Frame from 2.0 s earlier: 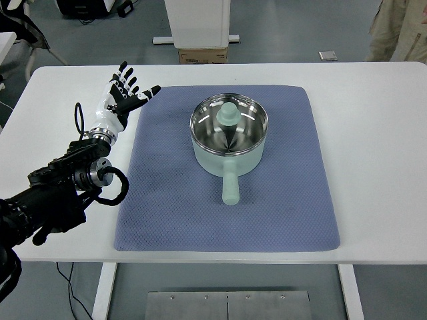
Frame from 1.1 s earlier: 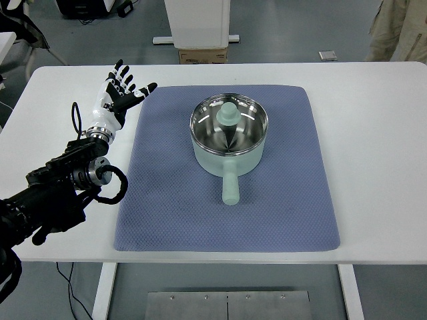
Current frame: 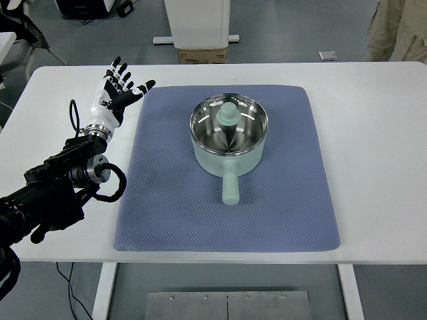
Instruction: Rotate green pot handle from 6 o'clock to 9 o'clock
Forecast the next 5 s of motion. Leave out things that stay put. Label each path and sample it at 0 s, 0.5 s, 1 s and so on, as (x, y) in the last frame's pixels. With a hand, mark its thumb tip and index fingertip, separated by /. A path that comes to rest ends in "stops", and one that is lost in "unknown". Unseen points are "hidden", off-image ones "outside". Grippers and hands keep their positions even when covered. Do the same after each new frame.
black and white robot hand: (154, 82)/(119, 57) (155, 81)/(120, 56) (156, 77)/(121, 51) (156, 73)/(121, 45) (156, 70)/(121, 40) (158, 66)/(125, 34) (170, 64)/(141, 26) (189, 66)/(167, 17) (191, 60)/(178, 1) (194, 65)/(185, 0) (213, 72)/(214, 0)

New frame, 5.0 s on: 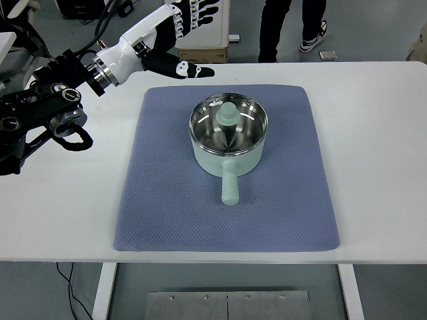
black and white robot hand: (213, 73)/(216, 0) (227, 90)/(245, 0) (238, 123)/(275, 31) (244, 149)/(296, 66) (238, 179)/(301, 112) (230, 195)/(298, 140) (224, 209)/(294, 168) (214, 220)/(285, 191) (204, 225)/(275, 206) (200, 229)/(271, 214) (198, 235)/(269, 224)

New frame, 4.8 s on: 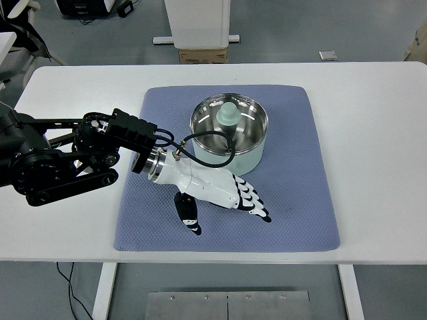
mint green pot with glass lid: (229, 140) (229, 140) (228, 140) (228, 140) (226, 140) (226, 139) (225, 138) (225, 137) (224, 137) (221, 135) (218, 134)
black and white robot hand: (199, 234)/(270, 221) (197, 237)/(267, 227) (192, 235)/(261, 225) (187, 232)/(254, 223) (179, 227)/(246, 221) (171, 219)/(237, 216) (165, 210)/(230, 210) (160, 202)/(224, 205) (152, 196)/(216, 202) (141, 187)/(205, 195) (129, 178)/(192, 186)

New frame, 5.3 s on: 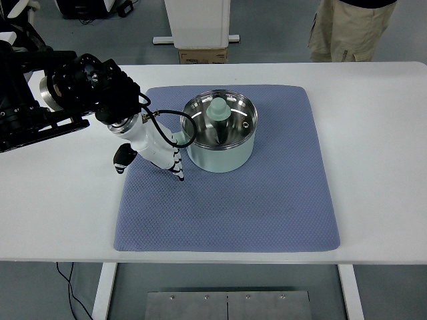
black and white robot hand: (121, 173)/(183, 180) (112, 167)/(174, 173) (102, 162)/(165, 167) (114, 176)/(179, 179) (140, 203)/(209, 205) (206, 207)/(286, 179) (248, 140)/(310, 62) (225, 72)/(245, 7) (193, 42)/(185, 0) (166, 46)/(146, 6) (156, 59)/(128, 20)

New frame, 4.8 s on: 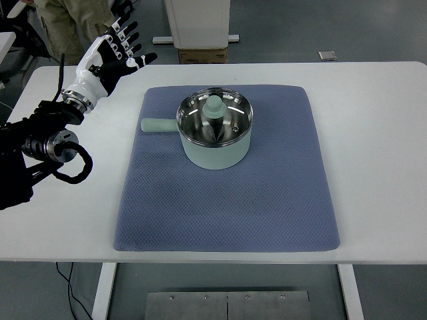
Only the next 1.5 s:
black and white robot hand: (156, 56)/(129, 15) (155, 64)/(125, 29) (153, 72)/(122, 43) (152, 79)/(119, 53)

